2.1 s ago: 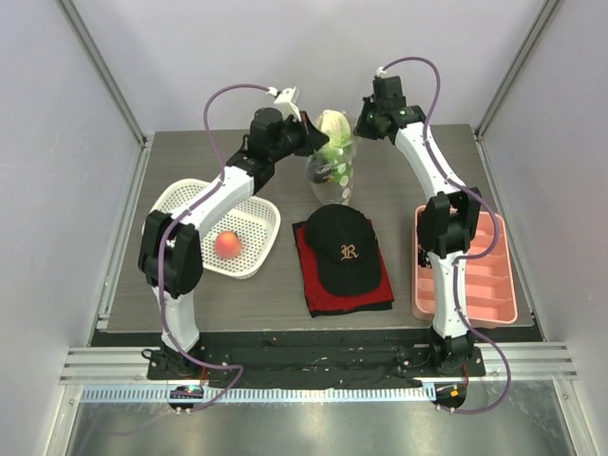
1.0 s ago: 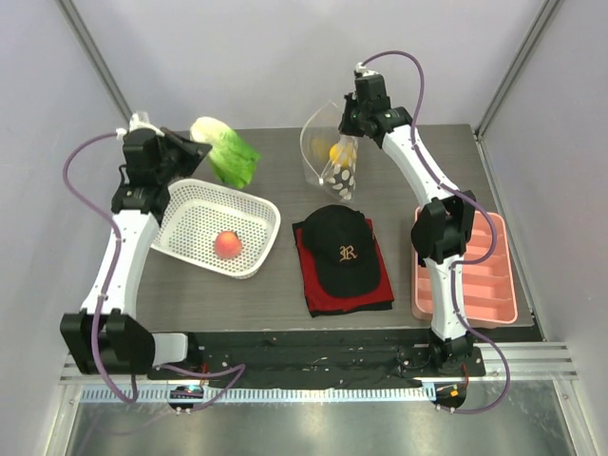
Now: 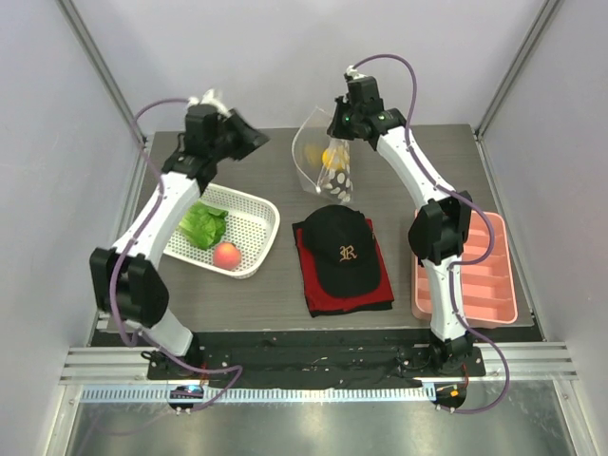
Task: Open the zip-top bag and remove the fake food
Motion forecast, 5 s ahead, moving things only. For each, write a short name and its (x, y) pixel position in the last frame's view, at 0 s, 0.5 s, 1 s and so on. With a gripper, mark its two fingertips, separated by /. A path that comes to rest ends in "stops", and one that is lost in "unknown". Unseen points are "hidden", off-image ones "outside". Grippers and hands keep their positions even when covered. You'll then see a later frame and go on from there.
clear polka-dot zip-top bag: (324, 159) (322, 161) (317, 160) (304, 165) (310, 165) (315, 161) (307, 170) (304, 171) stops
dark purple fake fruit: (337, 182) (334, 183) (328, 181) (313, 186) (318, 183) (324, 175) (313, 180) (308, 180) (305, 181) (303, 181) (300, 181)
yellow fake lemon: (334, 158) (331, 162) (325, 158) (315, 164) (320, 163) (323, 156) (322, 169) (321, 175) stops
robot's left gripper: (263, 141)/(267, 138) (319, 144)/(319, 144) (312, 149)/(312, 149) (310, 154)/(310, 154) (311, 168)/(312, 168) (310, 175)/(323, 173) (299, 185)/(314, 180) (310, 192)/(322, 186) (307, 191)/(318, 182) (301, 196)/(316, 192) (298, 197)/(313, 194)
robot's right gripper: (329, 133)/(329, 133) (326, 136)/(326, 136) (316, 136)/(316, 136) (309, 137)/(310, 137) (307, 136)/(308, 136) (303, 129)/(303, 129) (295, 142)/(295, 142) (287, 135)/(287, 135) (288, 143)/(289, 143) stops

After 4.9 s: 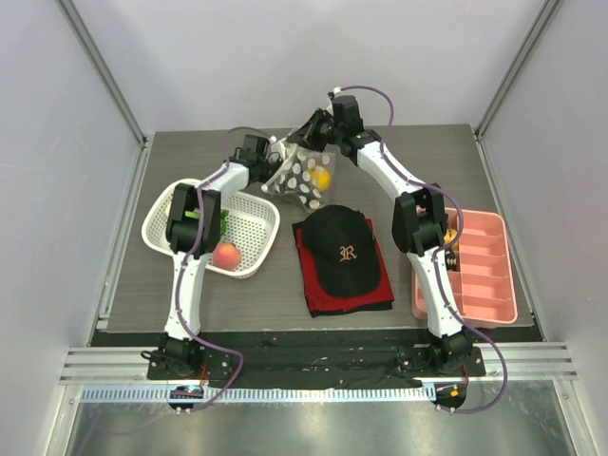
clear polka-dot zip-top bag: (301, 172) (302, 172) (298, 172) (294, 174) (304, 165) (311, 156) (309, 156) (323, 152) (324, 150) (323, 152) (319, 155)
dark purple fake fruit: (300, 181) (297, 179) (289, 172) (287, 150) (294, 145) (309, 147) (308, 142) (301, 149) (252, 185) (252, 232) (256, 224)
yellow fake lemon: (319, 178) (318, 176) (311, 172) (306, 177) (319, 164) (319, 169) (317, 177) (336, 159) (335, 163) (334, 164) (330, 167)
robot's left gripper: (299, 197)/(314, 193) (298, 195)/(311, 192) (288, 182)/(303, 180) (289, 161)/(301, 149) (299, 157)/(308, 144) (310, 153)/(322, 150) (303, 129)/(319, 125) (301, 151)/(312, 137) (241, 197)/(258, 186) (234, 238)/(262, 223) (286, 163)/(286, 163)
robot's right gripper: (290, 140)/(290, 140) (294, 139)/(294, 139) (304, 139)/(305, 140) (302, 144)/(303, 144) (307, 134)/(307, 134) (316, 123)/(316, 123) (315, 124)/(315, 124) (320, 127)/(321, 127) (324, 127)/(324, 127) (322, 129)/(323, 129) (315, 133)/(316, 133)

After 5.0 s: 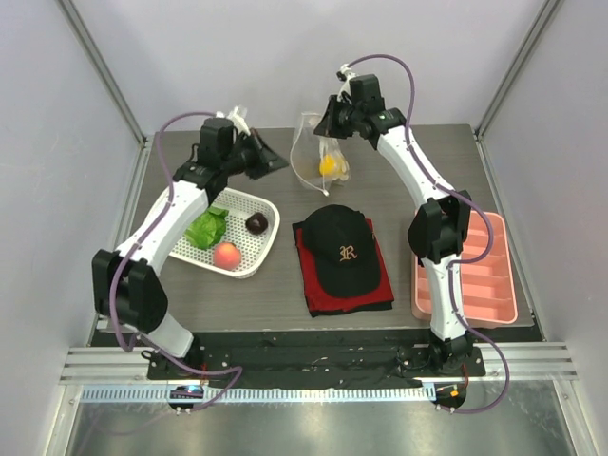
clear polka-dot zip-top bag: (319, 155) (309, 159) (308, 160) (307, 158) (302, 163) (307, 161) (309, 165) (311, 171) (312, 172) (308, 171) (306, 171)
yellow fake lemon: (331, 166) (316, 176) (321, 180) (317, 176) (310, 185) (317, 184) (325, 184) (330, 187) (329, 181) (323, 184) (318, 186)
robot's left gripper: (286, 163)/(286, 163) (315, 143)/(315, 143) (304, 155)/(304, 155) (305, 149)/(305, 149) (297, 162)/(297, 162) (305, 176)/(319, 175) (306, 186)/(328, 179) (317, 193)/(329, 184) (322, 187)/(330, 174) (307, 184)/(323, 171) (307, 188)/(324, 178)
robot's right gripper: (315, 133)/(316, 133) (308, 135)/(309, 135) (309, 135)/(309, 135) (303, 133)/(303, 133) (296, 137)/(296, 137) (295, 128)/(295, 128) (291, 134)/(292, 134) (284, 140)/(285, 141) stops

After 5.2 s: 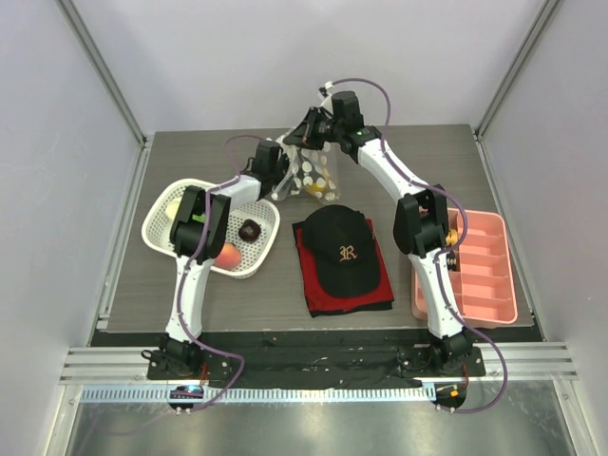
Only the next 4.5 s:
clear polka-dot zip-top bag: (307, 171) (308, 171) (309, 172) (309, 171) (314, 168) (317, 166) (323, 162) (331, 156) (336, 155) (336, 155)
yellow fake lemon: (317, 186) (310, 187) (305, 186) (302, 175) (296, 160) (297, 163) (287, 175) (252, 199) (231, 224) (235, 232)
robot's left gripper: (307, 187)/(323, 178) (307, 181)/(317, 176) (297, 187)/(312, 182) (295, 167)/(312, 163) (292, 166)/(306, 154) (296, 169)/(307, 151) (291, 176)/(305, 164) (234, 205)/(254, 197) (211, 225)/(242, 216) (235, 213)/(269, 205)
robot's right gripper: (284, 143)/(284, 143) (285, 146)/(285, 146) (308, 143)/(308, 143) (307, 147)/(307, 147) (303, 146)/(303, 146) (305, 145)/(305, 145) (313, 142)/(313, 142) (322, 134)/(328, 135) (324, 131)/(353, 138) (327, 159)/(362, 163)

